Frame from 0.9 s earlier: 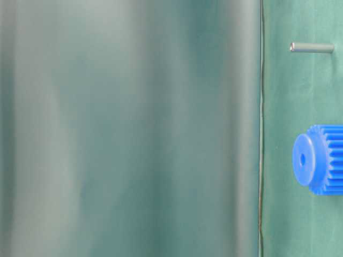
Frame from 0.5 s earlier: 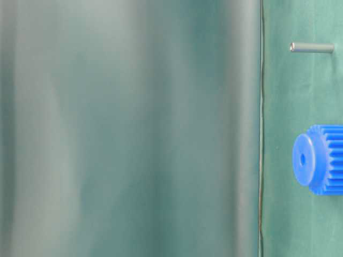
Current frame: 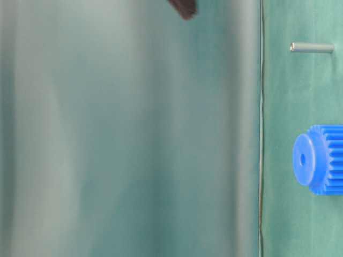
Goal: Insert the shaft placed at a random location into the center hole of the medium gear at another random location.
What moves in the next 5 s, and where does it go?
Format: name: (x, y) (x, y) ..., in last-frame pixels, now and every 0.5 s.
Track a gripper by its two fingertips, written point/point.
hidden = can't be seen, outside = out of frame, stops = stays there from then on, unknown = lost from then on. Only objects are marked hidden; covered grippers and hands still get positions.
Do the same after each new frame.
silver metal shaft: (312, 48) (312, 48) (312, 48) (312, 48) (312, 48) (266, 45) (256, 60) (255, 111) (256, 138) (261, 160) (280, 160)
black robot gripper: (189, 18)/(190, 13) (273, 40)/(260, 39) (281, 44)/(271, 43) (288, 48)/(281, 47) (294, 52)/(290, 51) (247, 51)/(245, 49) (238, 66)/(236, 64) (237, 117)/(235, 115) (238, 145)/(236, 142) (243, 167)/(240, 164) (262, 170)/(259, 167)

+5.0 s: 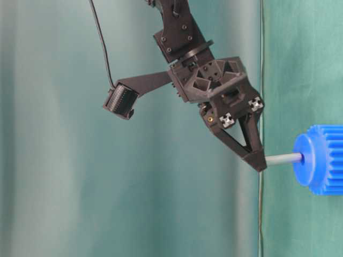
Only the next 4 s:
silver metal shaft: (280, 160) (269, 162) (278, 161) (288, 161) (306, 160) (314, 160) stops
black robot gripper: (262, 170)/(259, 167) (249, 170)/(247, 168) (259, 170)/(257, 168) (269, 170)/(267, 168) (288, 170)/(286, 167) (300, 169)/(296, 166) (300, 171)/(291, 163) (279, 168)/(268, 156) (249, 160)/(240, 149)

